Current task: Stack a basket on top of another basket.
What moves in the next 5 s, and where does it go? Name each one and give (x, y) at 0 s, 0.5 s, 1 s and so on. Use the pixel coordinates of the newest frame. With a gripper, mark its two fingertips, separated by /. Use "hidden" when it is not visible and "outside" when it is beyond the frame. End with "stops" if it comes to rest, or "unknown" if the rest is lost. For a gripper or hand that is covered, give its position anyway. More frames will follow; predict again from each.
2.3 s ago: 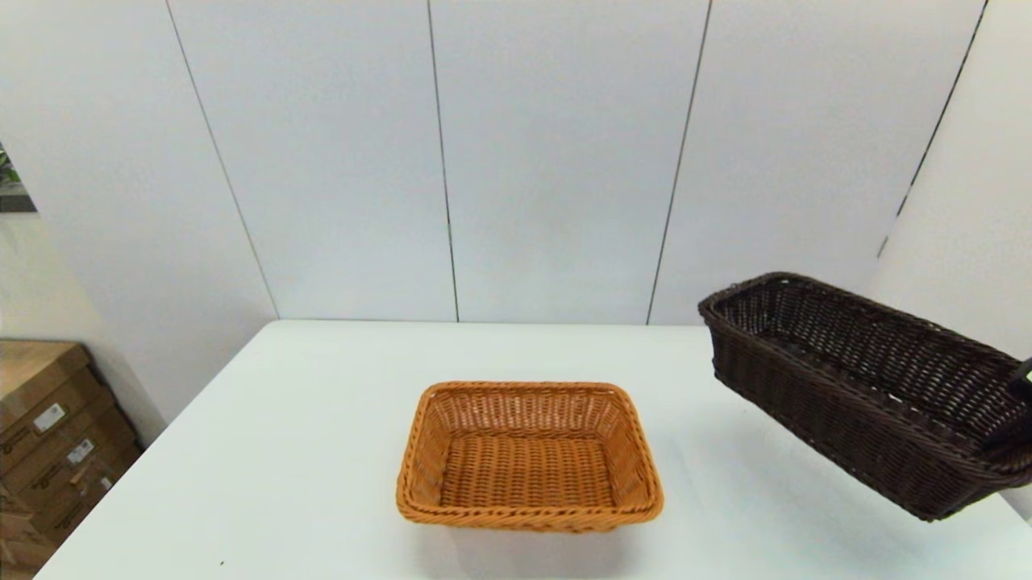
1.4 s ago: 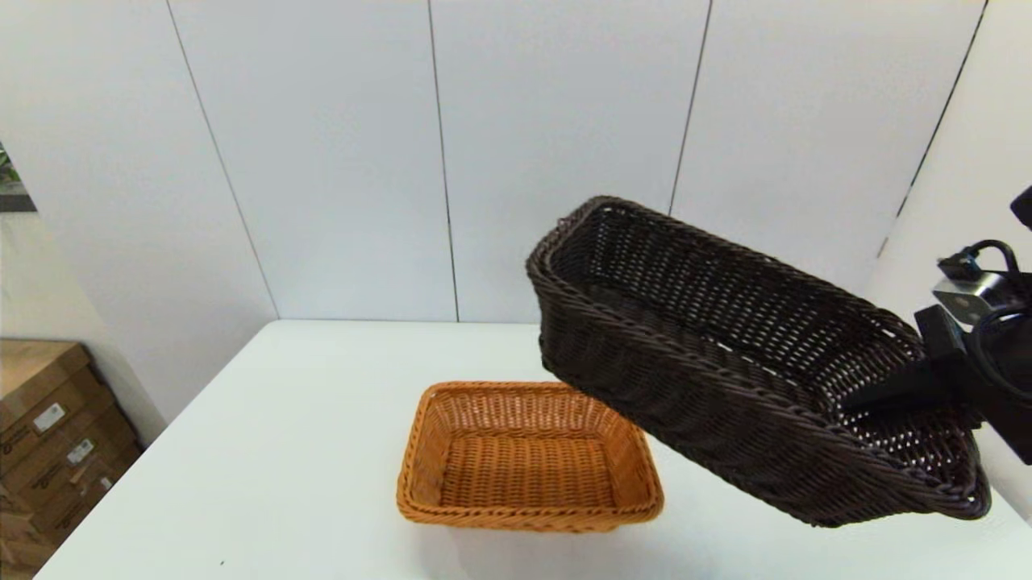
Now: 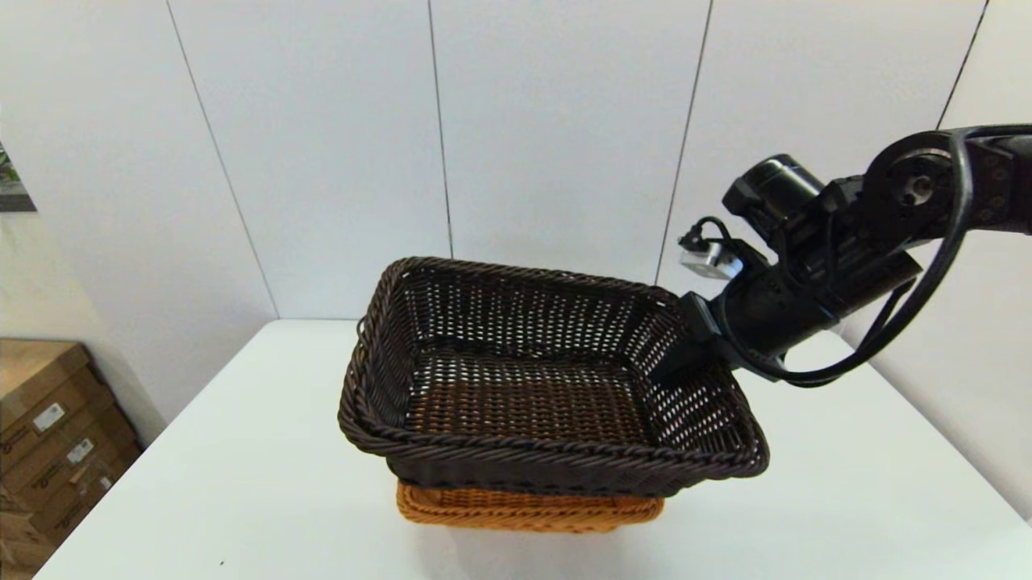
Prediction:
dark brown wicker basket: (543, 382) (524, 380) (523, 385) (529, 398) (529, 404) (529, 410) (527, 411) (526, 412) (529, 411) (534, 407) (535, 416)
black robot gripper: (648, 377)/(655, 385) (622, 372)/(628, 380) (613, 377)/(619, 383) (613, 389)/(619, 395) (612, 394)/(618, 400) (611, 399)/(618, 406) (608, 398)/(614, 404) (605, 400)/(611, 406) (609, 400)/(616, 406) (616, 397)/(623, 403) (617, 404)/(624, 411)

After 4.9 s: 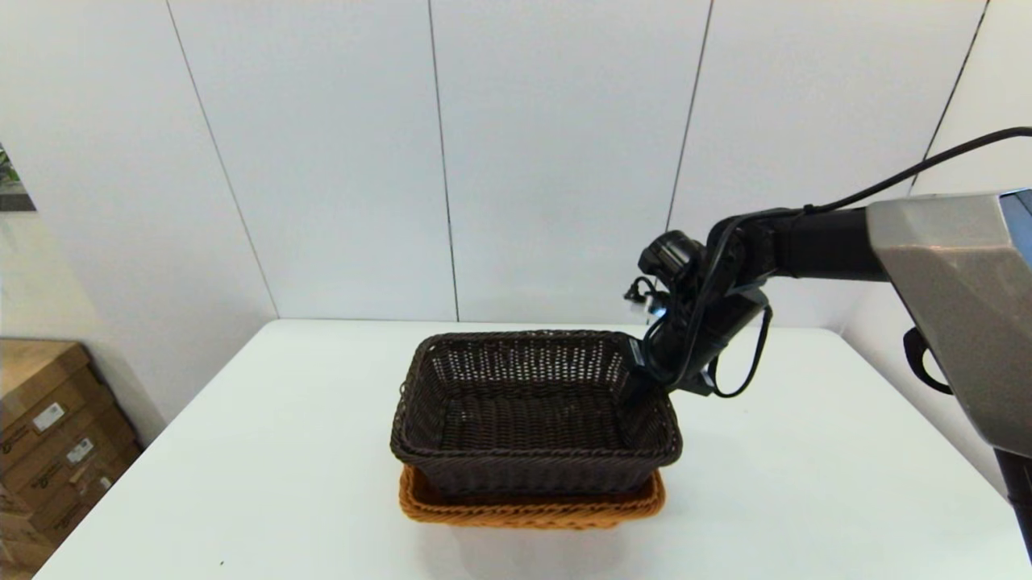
black robot gripper: (618, 404)/(624, 411) (615, 402)/(626, 412) (609, 395)/(640, 411) (604, 388)/(654, 410) (639, 345)/(698, 368) (746, 332)/(812, 360) (959, 404)/(986, 446) outside outside outside outside

